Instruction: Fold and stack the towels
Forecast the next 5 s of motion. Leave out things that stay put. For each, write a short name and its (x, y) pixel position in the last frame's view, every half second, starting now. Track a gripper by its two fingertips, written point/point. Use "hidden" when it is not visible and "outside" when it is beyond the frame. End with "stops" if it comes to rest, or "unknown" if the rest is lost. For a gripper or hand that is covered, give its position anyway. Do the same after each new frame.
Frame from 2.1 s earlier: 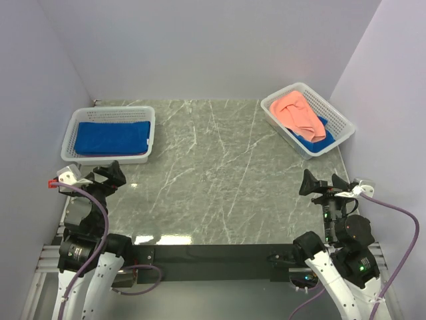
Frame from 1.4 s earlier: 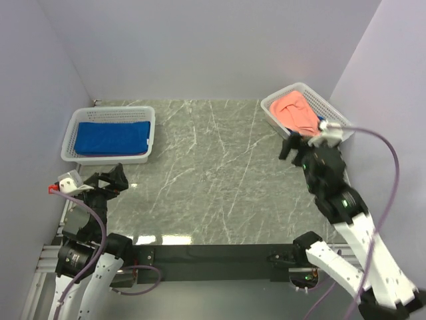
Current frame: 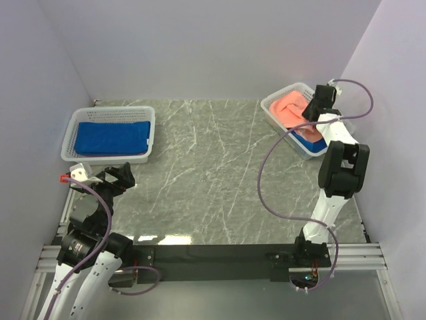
salmon towel with panda: (298, 115) (301, 95) (269, 133) (236, 171) (218, 192) stops
robot's left gripper: (104, 171)/(127, 162) (104, 171)/(127, 162) (105, 171)/(128, 162) (116, 170)/(138, 163) (162, 170)/(183, 166) (190, 147)/(210, 148) (195, 146)/(214, 150) (197, 147)/(215, 152) (202, 144)/(217, 148) (206, 143)/(219, 146) (218, 145)/(218, 145)
robot's right gripper: (308, 115)/(308, 115) (310, 65)/(310, 65) (267, 12)/(267, 12) (222, 214)/(227, 207) (244, 182)/(257, 179) (255, 173)/(265, 173) (254, 171)/(263, 172) (254, 170)/(262, 170) (256, 169)/(260, 170) stops

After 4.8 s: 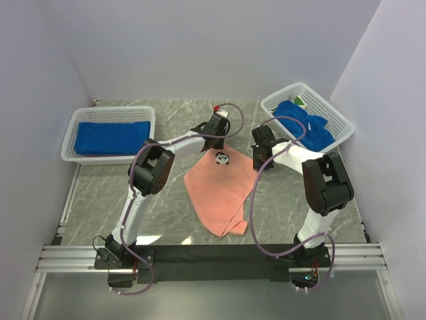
salmon towel with panda: (220, 190) (220, 190) (229, 138) (222, 143) (222, 161) (222, 171) (224, 156) (224, 148) (224, 142) (221, 146) (220, 152)
robot's left gripper: (215, 145)/(220, 146) (211, 148)/(211, 148) (193, 96)/(193, 96) (186, 103)/(186, 103) (173, 120)/(173, 120) (186, 108)/(186, 108) (199, 100)/(199, 100) (197, 96)/(197, 96) (206, 86)/(206, 86) (193, 95)/(193, 95) (190, 109)/(190, 109)
robot's right gripper: (258, 170)/(258, 170) (257, 164)/(257, 164) (260, 106)/(260, 106) (274, 102)/(274, 102) (276, 126)/(276, 126) (257, 106)/(257, 106) (257, 107)/(257, 107) (259, 100)/(259, 100) (266, 101)/(266, 101) (255, 102)/(255, 102) (251, 109)/(251, 109)

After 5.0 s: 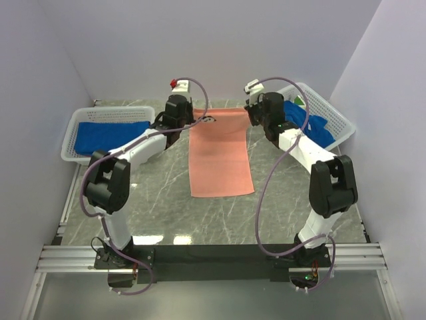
salmon towel with panda: (220, 153) (220, 163) (220, 170) (220, 170) (220, 170) (218, 171) stops
robot's left gripper: (190, 111)/(190, 111) (185, 134)/(185, 134) (189, 165)/(189, 165) (190, 179)/(190, 179) (191, 183)/(191, 183) (174, 182)/(192, 176) (171, 179)/(189, 173) (165, 187)/(183, 181) (165, 190)/(182, 184) (173, 197)/(187, 191) (183, 194)/(191, 191)
robot's right gripper: (251, 111)/(251, 111) (249, 132)/(249, 132) (252, 156)/(252, 156) (251, 174)/(251, 174) (251, 176)/(251, 176) (249, 171)/(258, 169) (236, 163)/(241, 161) (232, 181)/(232, 181) (237, 194)/(237, 194) (241, 183)/(246, 183) (245, 194)/(251, 196)

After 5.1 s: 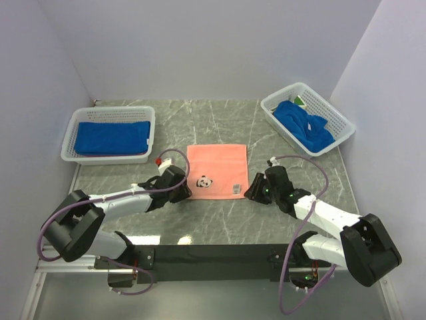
salmon towel with panda: (217, 172) (217, 172) (217, 172) (217, 172) (216, 173) (217, 172) (217, 169) (217, 159) (216, 152) (217, 158) (217, 165)
robot's left gripper: (184, 195)/(191, 192) (185, 196)/(191, 194) (186, 197)/(190, 195) (186, 198)/(189, 196) (187, 198)/(188, 197) (187, 196)/(188, 195) (190, 175)/(191, 175) (186, 110)/(188, 109) (186, 111)/(187, 110) (186, 141)/(187, 141) (186, 167)/(187, 167)
robot's right gripper: (245, 194)/(250, 196) (245, 194)/(250, 196) (245, 192)/(248, 194) (244, 191)/(247, 192) (246, 193)/(246, 193) (246, 191)/(246, 191) (244, 171)/(244, 171) (247, 114)/(247, 114) (243, 109)/(243, 109) (247, 142)/(247, 142) (247, 168)/(247, 168)

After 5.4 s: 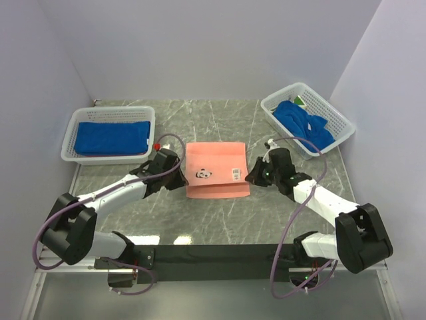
salmon towel with panda: (217, 170) (216, 173) (217, 173) (219, 173) (222, 173) stops
robot's left gripper: (186, 182)/(187, 182) (186, 197)/(187, 196) (187, 198)/(189, 197) (192, 199)/(193, 198) (188, 200)/(196, 198) (180, 199)/(196, 195) (191, 164)/(199, 160) (196, 152)/(197, 151) (193, 152)/(195, 151) (178, 125)/(196, 117) (140, 134)/(163, 127)
robot's right gripper: (247, 178)/(247, 178) (246, 194)/(246, 194) (248, 193)/(248, 193) (251, 192)/(251, 192) (254, 191)/(254, 191) (259, 188)/(263, 189) (237, 150)/(248, 153) (222, 143)/(229, 148) (238, 137)/(244, 143) (232, 146)/(241, 146) (228, 191)/(233, 190)

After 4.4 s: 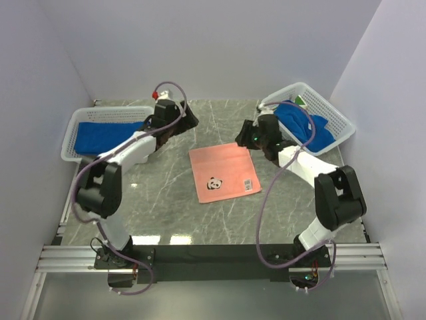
salmon towel with panda: (224, 173) (224, 173) (222, 180) (222, 191) stops
robot's left gripper: (181, 129)/(198, 121) (143, 128)/(166, 121) (133, 152)/(157, 147) (135, 152)/(159, 149) (141, 154)/(165, 154) (144, 157)/(167, 157) (148, 159)/(171, 160) (176, 146)/(193, 153) (192, 153)/(199, 158) (194, 159)/(200, 163) (197, 160)/(198, 162)
robot's right gripper: (236, 139)/(245, 141) (228, 188)/(233, 186) (221, 208)/(225, 206) (223, 193)/(232, 189) (249, 163)/(256, 159) (250, 164)/(254, 161) (250, 168)/(253, 165) (251, 167)/(251, 167) stops

